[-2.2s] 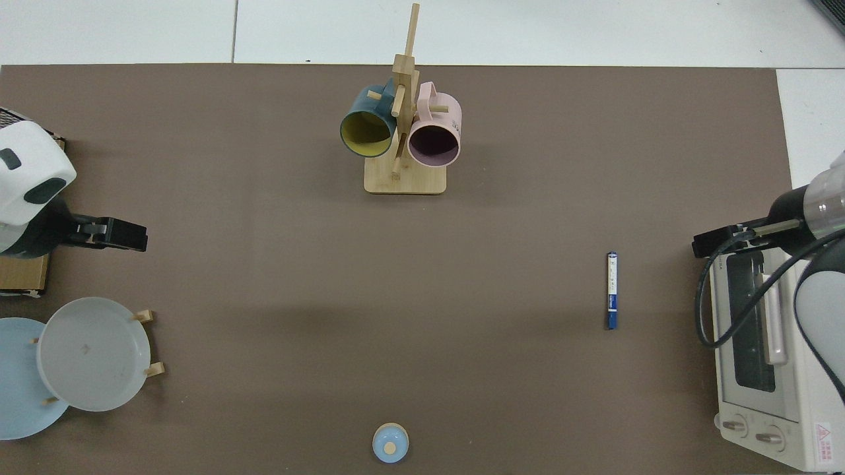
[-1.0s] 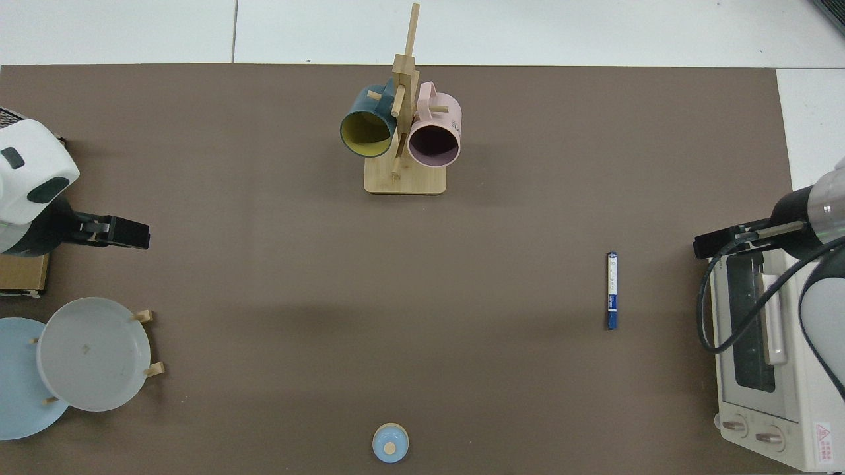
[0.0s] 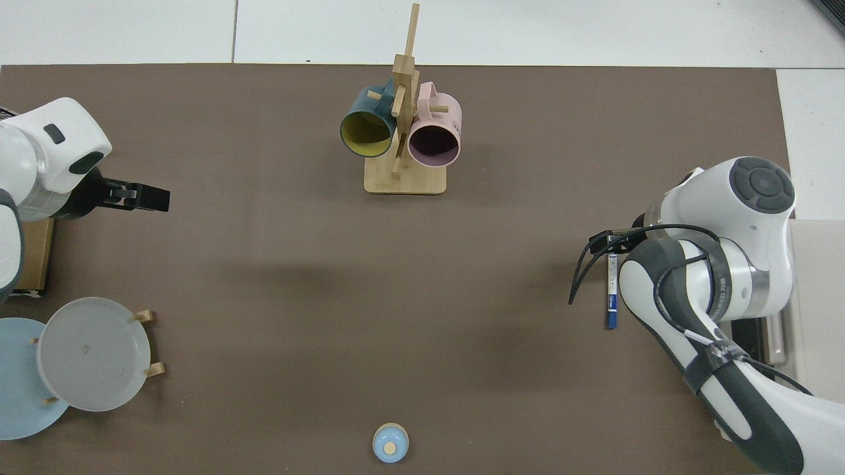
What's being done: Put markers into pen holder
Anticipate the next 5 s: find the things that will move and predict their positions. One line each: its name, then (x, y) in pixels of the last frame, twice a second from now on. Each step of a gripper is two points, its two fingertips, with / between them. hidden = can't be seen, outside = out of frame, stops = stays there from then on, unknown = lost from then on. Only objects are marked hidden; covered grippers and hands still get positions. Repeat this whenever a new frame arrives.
blue and white marker: (611, 290) (611, 290) (611, 290) (609, 289) (599, 282) (576, 268) (459, 257) (362, 249) (346, 250) stops
robot's left gripper: (165, 206)/(104, 200) (186, 215)/(129, 210) (187, 213)/(131, 205) (181, 221)/(133, 196) (176, 232)/(151, 185) (188, 244)/(180, 190) (215, 251)/(201, 193) (286, 267)/(264, 208) (302, 283)/(279, 220) (319, 286)/(303, 237) (311, 265)/(307, 255)
robot's right gripper: (644, 254)/(597, 255) (643, 271)/(597, 269) (635, 277)/(598, 274) (617, 276)/(609, 275) (610, 269)/(602, 266) (538, 262)/(531, 255) (440, 259)/(437, 249) (379, 254)/(378, 243) (365, 259)/(364, 247) stops

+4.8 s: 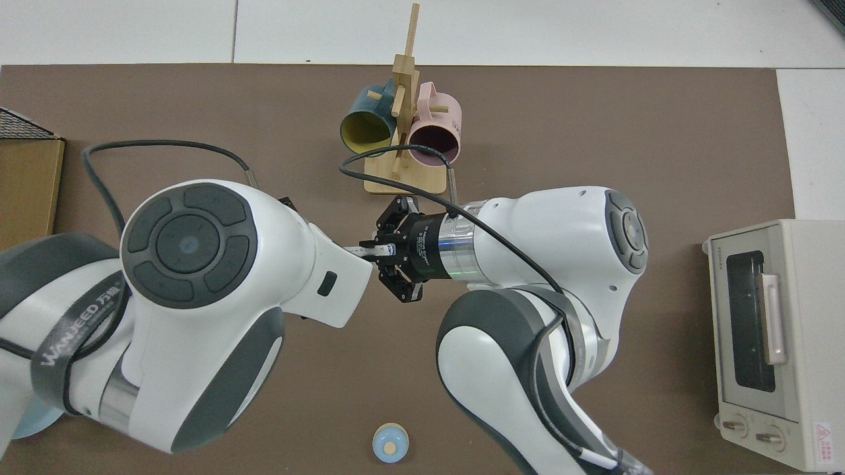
blue and white marker: (343, 251) (341, 252) (334, 249) (266, 244) (142, 236) hidden hidden hidden hidden hidden hidden
robot's left gripper: (316, 274)/(307, 247) (311, 265)/(308, 255) (307, 265)/(303, 254) (237, 267)/(232, 257) (108, 257)/(102, 249) outside outside outside outside outside outside
robot's right gripper: (365, 260)/(364, 248) (363, 261)/(363, 249) (404, 286)/(388, 240) (546, 257)/(499, 226) (641, 214)/(582, 207) (757, 237)/(684, 240) (785, 242)/(710, 242) (802, 253)/(728, 253) (808, 251)/(736, 254) (799, 249)/(728, 253) (800, 249)/(728, 253)

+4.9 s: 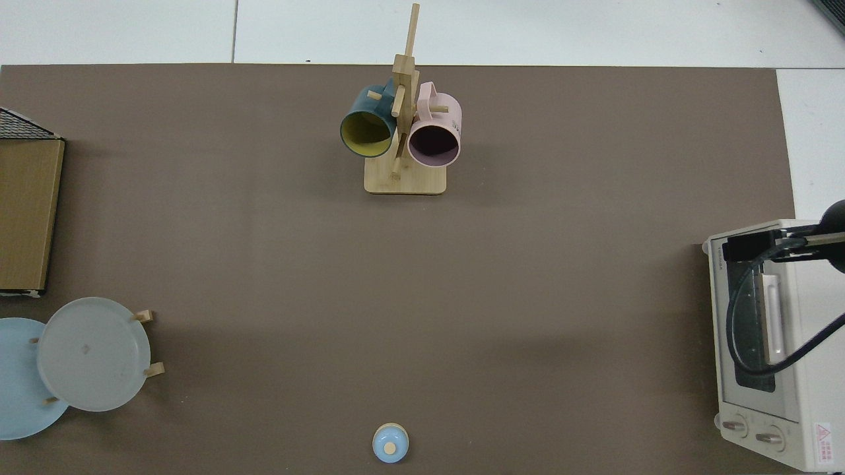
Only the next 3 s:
robot's left gripper: outside outside outside (111, 240)/(48, 209) (111, 238)/(47, 231) (116, 232)/(50, 224) (119, 233)/(50, 229)

